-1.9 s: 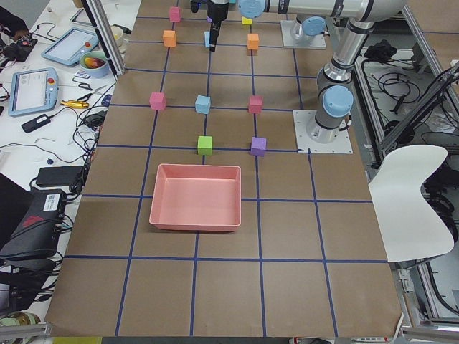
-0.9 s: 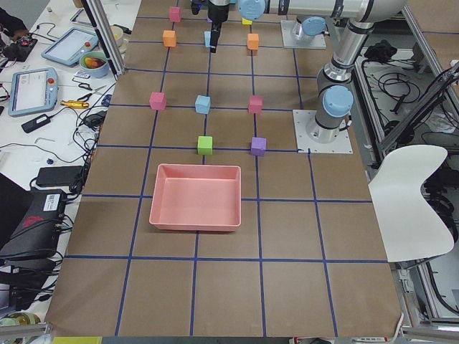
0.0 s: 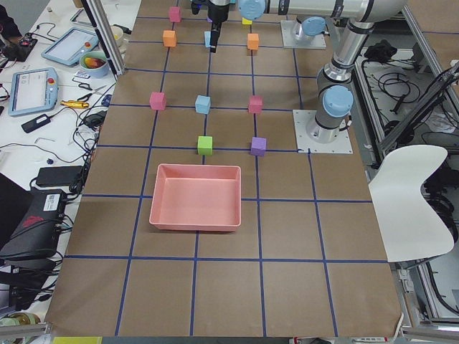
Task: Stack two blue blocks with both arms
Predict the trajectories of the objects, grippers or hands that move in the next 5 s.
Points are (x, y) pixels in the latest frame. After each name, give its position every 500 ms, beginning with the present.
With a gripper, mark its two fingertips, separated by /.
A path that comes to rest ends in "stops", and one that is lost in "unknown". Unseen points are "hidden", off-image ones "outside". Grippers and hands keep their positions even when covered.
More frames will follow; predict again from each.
light blue block: (203, 105) (203, 105) (203, 105) (203, 105) (203, 105) (203, 105) (203, 105) (203, 104) (201, 103) (200, 102) (201, 89)
light blue block: (210, 39) (210, 39) (210, 39) hidden hidden hidden hidden hidden hidden (207, 69) (207, 69)
robot's left gripper: (213, 54)/(216, 41) (213, 54)/(216, 41) (213, 54)/(215, 41) (213, 66)/(216, 53) (207, 84)/(211, 72) (198, 102)/(205, 91) (200, 111)/(206, 99) (201, 112)/(206, 100) (202, 109)/(205, 100) (200, 106)/(202, 99) (200, 100)/(202, 93)
robot's right gripper: outside (213, 5)/outside (208, 23)/(208, 14) (209, 38)/(208, 28) (209, 42)/(208, 34) (206, 43)/(205, 38) (206, 54)/(207, 48) (207, 66)/(208, 61) (207, 70)/(207, 65) (206, 71)/(207, 62) (200, 52)/(203, 42)

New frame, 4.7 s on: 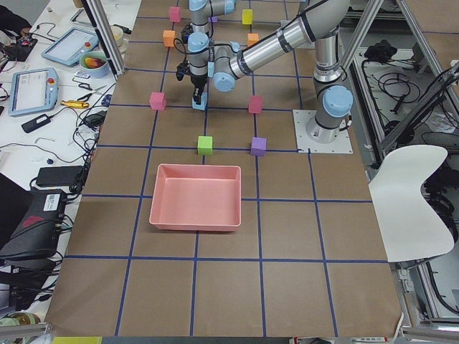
light blue block: (199, 101) (203, 80) (205, 64) (205, 62) stops
robot's left gripper: (199, 105)/(201, 97) (201, 92)/(202, 85) (206, 62)/(206, 55) (208, 58)/(208, 51) (206, 61)/(206, 55) (206, 63)/(206, 57) (208, 65)/(208, 59) (209, 65)/(209, 54) (204, 60)/(204, 47) (203, 66)/(205, 52) (210, 58)/(213, 44)
robot's right gripper: (204, 68)/(205, 57) (200, 33)/(203, 24) (208, 5)/outside outside outside outside stops

